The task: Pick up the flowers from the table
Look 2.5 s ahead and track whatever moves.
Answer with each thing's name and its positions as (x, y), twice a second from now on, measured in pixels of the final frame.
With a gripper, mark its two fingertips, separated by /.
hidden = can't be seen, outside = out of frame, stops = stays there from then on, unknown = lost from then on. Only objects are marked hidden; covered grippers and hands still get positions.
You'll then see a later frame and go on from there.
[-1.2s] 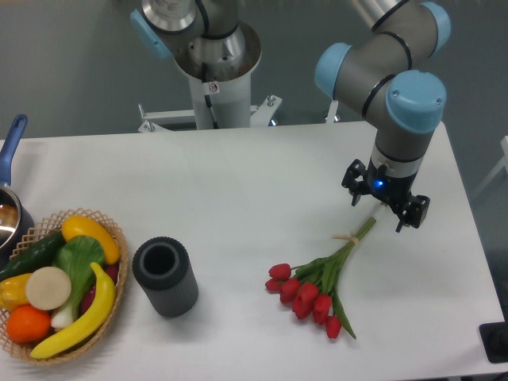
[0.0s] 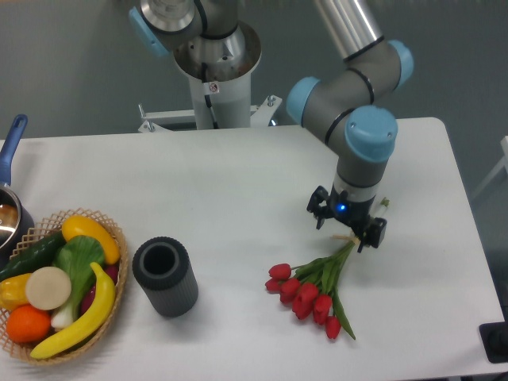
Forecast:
bunch of red tulips: (324, 276) (324, 276) (325, 277) (330, 276) (359, 265) (384, 254)
gripper: (358, 247)/(320, 227) (347, 271)/(309, 250) (333, 278)/(320, 271) (331, 273)/(325, 270) (365, 268)/(357, 264) (397, 239)/(389, 234)

